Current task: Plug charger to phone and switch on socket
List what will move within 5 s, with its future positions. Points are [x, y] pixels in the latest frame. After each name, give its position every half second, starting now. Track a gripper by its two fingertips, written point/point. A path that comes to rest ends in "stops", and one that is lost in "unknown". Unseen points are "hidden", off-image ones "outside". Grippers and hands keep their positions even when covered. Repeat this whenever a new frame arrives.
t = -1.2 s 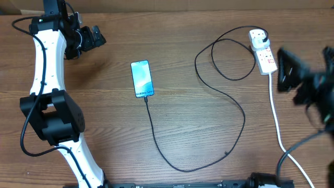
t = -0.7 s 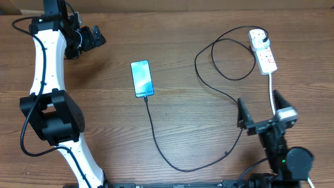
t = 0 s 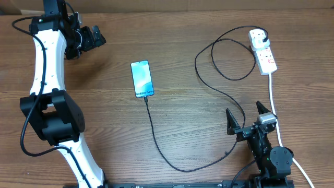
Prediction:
robot's left gripper: [82, 53]/[103, 42] [82, 53]/[103, 42] [78, 54]/[100, 44] [64, 50]/[95, 46] [86, 95]/[116, 100] [89, 109]/[118, 113] [85, 110]/[115, 111] stops

